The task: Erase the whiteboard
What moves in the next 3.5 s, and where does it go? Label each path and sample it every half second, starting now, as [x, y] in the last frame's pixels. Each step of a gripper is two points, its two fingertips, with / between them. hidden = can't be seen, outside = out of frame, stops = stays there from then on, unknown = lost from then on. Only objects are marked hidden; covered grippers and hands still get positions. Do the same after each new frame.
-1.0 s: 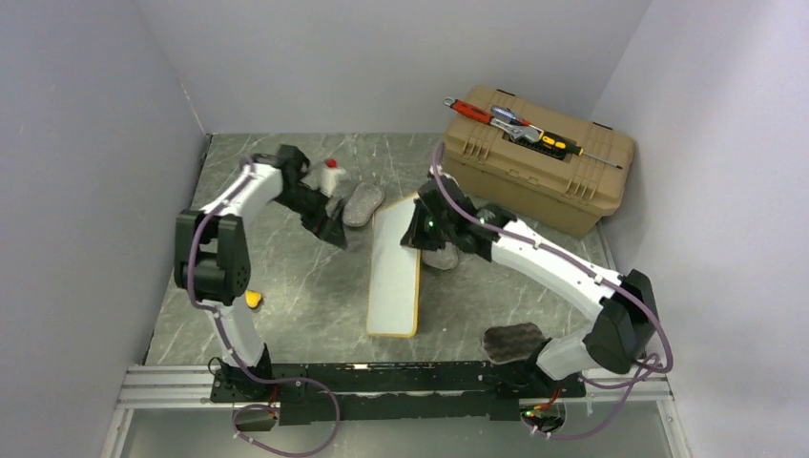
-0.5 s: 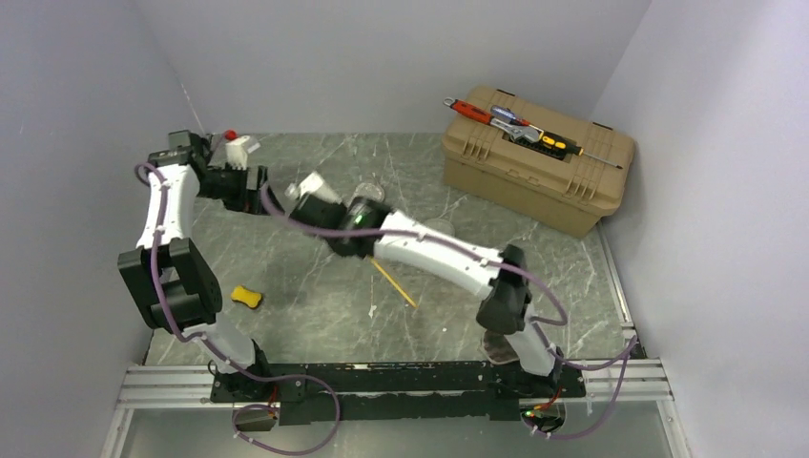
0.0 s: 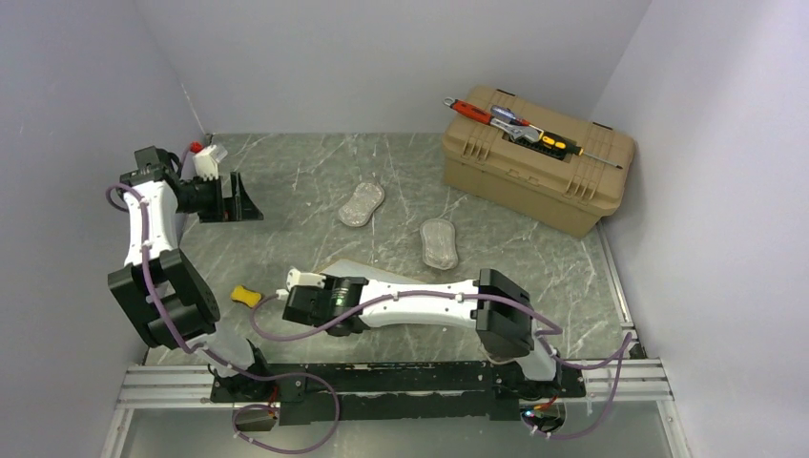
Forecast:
yellow-framed whiteboard: [369, 290] [365, 300] stops
robot's left gripper: [237, 217]/[262, 215] [248, 222]/[273, 222] [249, 222]/[273, 222] [260, 248]/[284, 249] [263, 229]/[287, 234] [276, 220]/[302, 227] [270, 223]/[299, 231] [269, 222]/[298, 229]
robot's right gripper: [360, 284]/[361, 283] [326, 309]/[337, 292] [308, 328]/[332, 299] [400, 255]/[438, 250] [531, 237]/[564, 257] [546, 235]/[576, 256] [533, 223]/[566, 238] [530, 221]/[563, 232]

